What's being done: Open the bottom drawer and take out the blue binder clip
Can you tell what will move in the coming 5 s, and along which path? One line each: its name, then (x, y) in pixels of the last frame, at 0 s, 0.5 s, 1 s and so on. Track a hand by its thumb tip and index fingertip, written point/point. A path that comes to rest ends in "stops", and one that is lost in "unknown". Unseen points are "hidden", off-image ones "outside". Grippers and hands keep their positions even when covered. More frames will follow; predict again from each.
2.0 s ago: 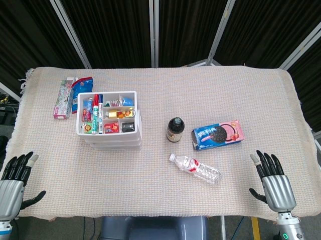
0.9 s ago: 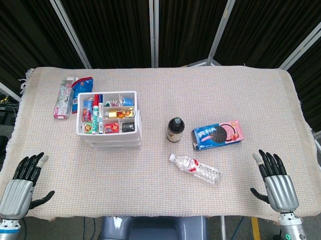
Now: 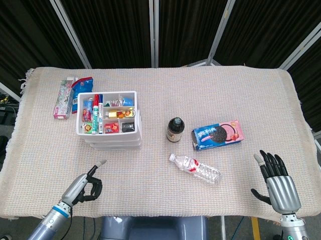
left robot hand: (99, 187)/(105, 161) (108, 176)/(111, 152) (114, 173)/(116, 149) (116, 169)/(118, 145) (119, 168)/(120, 145) (120, 167)/(121, 144) (119, 166)/(121, 144) (119, 166)/(122, 146) (116, 170)/(120, 150) (108, 177)/(114, 157) (96, 180)/(102, 156)

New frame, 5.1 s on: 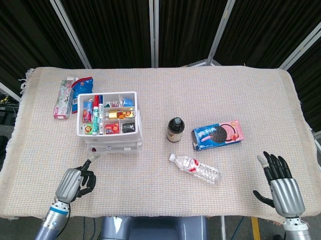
clear plastic drawer: (114, 136) (114, 136) (115, 136) (115, 140) (114, 146) (113, 152) stops
blue binder clip: hidden hidden hidden hidden (118, 150) (117, 157) stops
left robot hand: (93, 181)/(99, 155) (89, 173)/(94, 150) (91, 171)/(96, 150) (92, 173)/(98, 156) (92, 177)/(98, 164) (90, 183)/(97, 170) (90, 185)/(98, 172) (89, 184)/(95, 161) (93, 177)/(97, 157) (99, 166)/(105, 155) (111, 163)/(118, 154)

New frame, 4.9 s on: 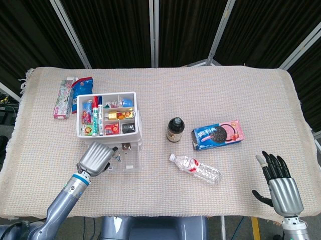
blue binder clip: (118, 157) (118, 157) hidden hidden hidden hidden (101, 160) (76, 162) (75, 161) (80, 166) (83, 170)
left robot hand: (109, 164)/(117, 155) (116, 161)/(122, 154) (117, 160)/(121, 155) (117, 160)/(120, 155) (116, 160)/(119, 155) (114, 160)/(118, 157) (99, 162)/(103, 158) (75, 164)/(78, 160) (74, 163)/(76, 158) (71, 165)/(72, 154) (57, 171)/(55, 157)

